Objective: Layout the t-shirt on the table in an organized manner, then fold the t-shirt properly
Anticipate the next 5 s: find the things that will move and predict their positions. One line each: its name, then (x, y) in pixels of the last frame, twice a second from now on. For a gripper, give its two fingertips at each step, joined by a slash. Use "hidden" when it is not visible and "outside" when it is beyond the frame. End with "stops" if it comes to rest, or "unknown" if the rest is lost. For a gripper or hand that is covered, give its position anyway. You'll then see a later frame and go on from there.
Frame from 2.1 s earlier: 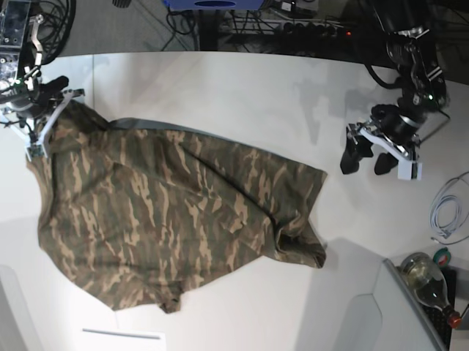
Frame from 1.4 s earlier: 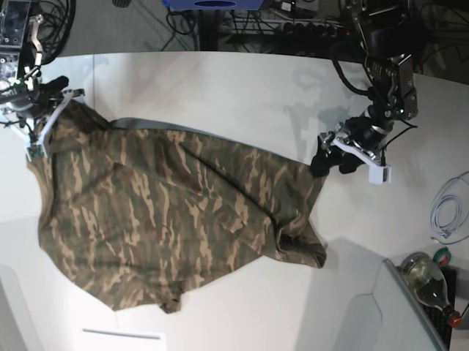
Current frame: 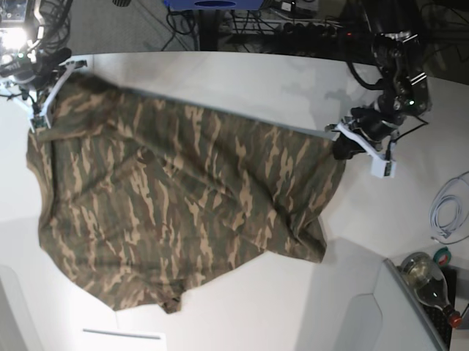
camouflage t-shirt: (167, 189) (166, 191) (163, 261) (153, 302) (145, 235) (164, 190) (170, 189) (199, 170) (210, 171) stops
robot's left gripper: (335, 157)/(334, 157) (334, 162)/(333, 162) (276, 335)/(275, 335) outside (286, 171)/(285, 171) (327, 107)/(325, 107) (338, 108)/(337, 108) (374, 112)/(373, 111) (345, 125)/(344, 124) (346, 110)/(345, 110) (346, 107)/(345, 107)
robot's right gripper: (52, 99)/(51, 99) (53, 127)/(52, 127) outside outside outside outside (18, 96)/(17, 96) (7, 103)/(7, 103) (49, 131)/(47, 131) (152, 104)/(128, 118) (190, 105)/(167, 122)

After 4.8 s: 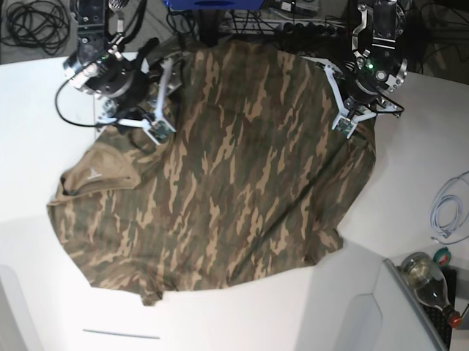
camouflage t-shirt: (211, 170) (211, 169) (211, 168) (196, 171) (182, 176) (180, 176) (183, 174) (191, 171) (190, 171) (188, 172) (174, 203)
robot's left gripper: (346, 107)/(345, 107) (345, 104)/(344, 103) (346, 103)/(345, 103) (332, 114)/(331, 114) (306, 136)/(305, 135) (310, 128)/(309, 127) (317, 128)/(316, 127) (329, 123)/(328, 123) (330, 123)/(329, 123) (330, 120)/(329, 120) (293, 317)/(292, 316)
robot's right gripper: (177, 107)/(153, 124) (191, 98)/(170, 115) (157, 113)/(156, 113) (56, 109)/(55, 109) (35, 109)/(34, 109) (21, 113)/outside (41, 112)/(23, 97) (59, 107)/(40, 94) (74, 105)/(56, 95) (62, 95)/(62, 94) (18, 309)/(17, 309)

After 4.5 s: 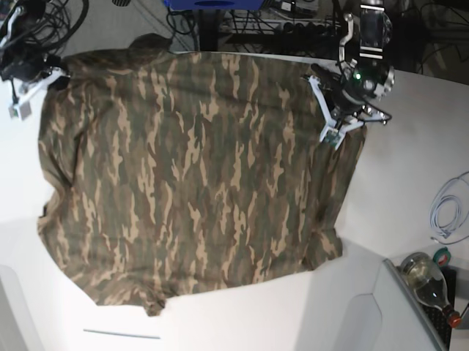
camouflage t-shirt: (189, 170) (175, 201) (161, 232) (152, 252) (160, 223) (163, 210) stops
robot's left gripper: (330, 116)/(329, 116) (294, 294)/(293, 293) outside (318, 223)/(317, 222) (330, 168)/(329, 168) (328, 143)/(327, 143) (400, 161)/(363, 149) (382, 138)/(377, 138) (379, 125)/(349, 129) (340, 128)/(319, 131) (329, 123)/(328, 123)
robot's right gripper: (63, 91)/(63, 91) (24, 290)/(24, 290) outside (33, 185)/(33, 185) (40, 144)/(40, 144) (36, 141)/(15, 138) (10, 131)/outside (55, 92)/(29, 86) (40, 90)/(16, 83) (46, 74)/(24, 66) (68, 77)/(45, 71)

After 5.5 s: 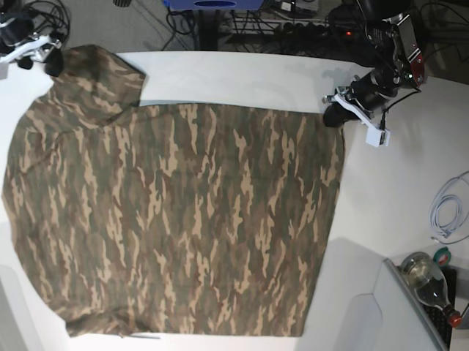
camouflage t-shirt: (164, 208) (167, 205) (176, 199) (179, 206) (177, 223) (176, 235) (176, 238) stops
robot's left gripper: (331, 122)/(330, 122) (334, 122)/(333, 122) (344, 118)/(343, 118) (352, 136)/(351, 136) (342, 180)/(341, 180) (325, 211)/(324, 211) (326, 217)/(325, 217) (329, 226)/(328, 226) (327, 226)/(327, 226) (332, 228)/(331, 229) (333, 225)/(332, 226)
robot's right gripper: (52, 78)/(29, 70) (78, 73)/(55, 66) (62, 66)/(62, 65) (57, 90)/(57, 90) (32, 155)/(31, 155) (51, 196)/(51, 196) (64, 217)/(63, 217) (65, 235)/(65, 235) (66, 239)/(65, 239) (65, 239)/(65, 239) (61, 237)/(61, 237)

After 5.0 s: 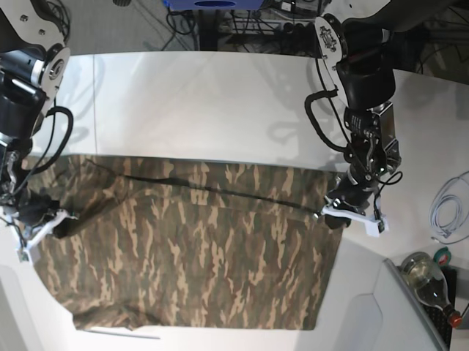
camouflage t-shirt: (176, 241) (176, 241) (180, 241) (180, 241) (180, 241) (180, 241) (180, 241) (178, 226) (189, 194) (196, 175) (200, 165)
robot's left gripper: (333, 225)/(332, 226) (338, 227)/(337, 227) (373, 235)/(340, 257) (382, 157)/(358, 182) (355, 183)/(330, 207) (343, 185)/(337, 191) (338, 187)/(337, 187) (341, 175)/(340, 176) (363, 130)/(362, 131) (374, 105)/(373, 105) (376, 96)/(375, 97)
robot's right gripper: (61, 237)/(61, 237) (61, 241)/(61, 241) (20, 233)/outside (14, 158)/outside (24, 152)/(7, 133) (37, 175)/(26, 153) (28, 191)/(24, 168) (22, 166)/(21, 166) (27, 128)/(26, 128) (34, 110)/(34, 109) (40, 92)/(39, 91)

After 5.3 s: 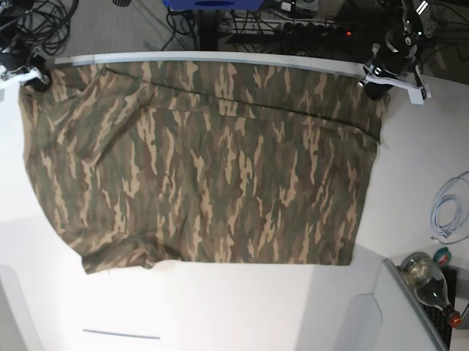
camouflage t-shirt: (201, 162) (207, 162) (207, 162) (207, 162) (210, 162) (214, 161) stops
robot's left gripper: (376, 95)/(375, 96) (407, 85)/(394, 98) outside/(460, 131) outside/(452, 133) (467, 118)/(449, 130) (454, 126)/(436, 135) (446, 130)/(425, 137) (445, 130)/(425, 138) (448, 129)/(427, 137) (451, 131)/(430, 138) (455, 138)/(435, 145)
robot's right gripper: (40, 91)/(39, 91) (26, 97)/(12, 80) (10, 200)/outside (44, 209)/(24, 197) (46, 196)/(45, 195) (59, 190)/(58, 190) (73, 160)/(71, 160) (67, 205)/(42, 202) (72, 214)/(55, 202) (94, 213)/(78, 206) (88, 206)/(88, 206)

